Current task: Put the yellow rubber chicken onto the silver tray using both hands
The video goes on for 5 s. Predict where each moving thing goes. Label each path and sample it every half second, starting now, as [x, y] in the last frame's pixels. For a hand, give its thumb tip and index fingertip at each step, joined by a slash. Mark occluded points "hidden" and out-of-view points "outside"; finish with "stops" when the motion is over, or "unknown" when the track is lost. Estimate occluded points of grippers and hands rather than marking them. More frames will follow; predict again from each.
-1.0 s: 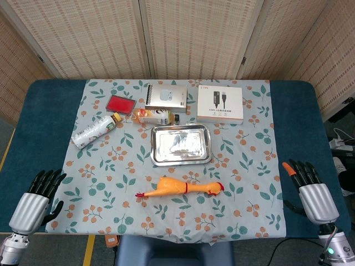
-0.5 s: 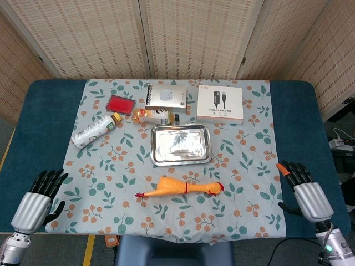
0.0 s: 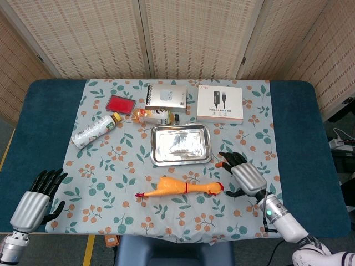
yellow rubber chicken: [179, 188] [179, 188] [179, 188] [179, 191] [175, 188] [170, 181] [162, 181] [154, 180] [148, 178] stops
left hand: [63, 202]/[68, 173] [62, 201]/[67, 173] [62, 202]/[67, 173] [61, 202]/[68, 175] [64, 203]/[70, 175] [96, 218]/[106, 188] [125, 214]/[136, 184] [138, 201]/[148, 172] [139, 187]/[148, 160] [138, 187]/[146, 157] [139, 187]/[146, 171]
right hand: [226, 192]/[216, 166] [199, 201]/[192, 177] [194, 198]/[189, 178] [194, 192]/[192, 182] [190, 190]/[189, 181] [186, 185]/[186, 175] [178, 185]/[178, 175] [168, 185]/[168, 175] [161, 186]/[163, 177] [159, 187]/[160, 178] [160, 185]/[160, 175]

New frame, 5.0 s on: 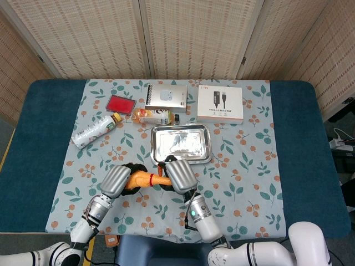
yellow rubber chicken: [145, 180] [146, 180] [147, 181] [148, 181] [148, 179] [149, 181] [160, 170] [173, 153] [173, 145] [174, 145] [180, 143]
left hand: [139, 187]/[146, 171] [140, 187]/[148, 171] [142, 190]/[150, 172] [144, 190]/[150, 162] [142, 187]/[149, 168] [143, 189]/[149, 174] [127, 176]/[131, 151] [107, 169]/[109, 137] stops
right hand: [160, 185]/[160, 175] [161, 186]/[161, 176] [162, 185]/[163, 176] [163, 185]/[163, 176] [163, 185]/[163, 175] [164, 185]/[165, 176] [176, 176]/[178, 168] [188, 162]/[191, 155] [186, 155]/[189, 148] [186, 155]/[186, 133] [192, 153]/[192, 120]

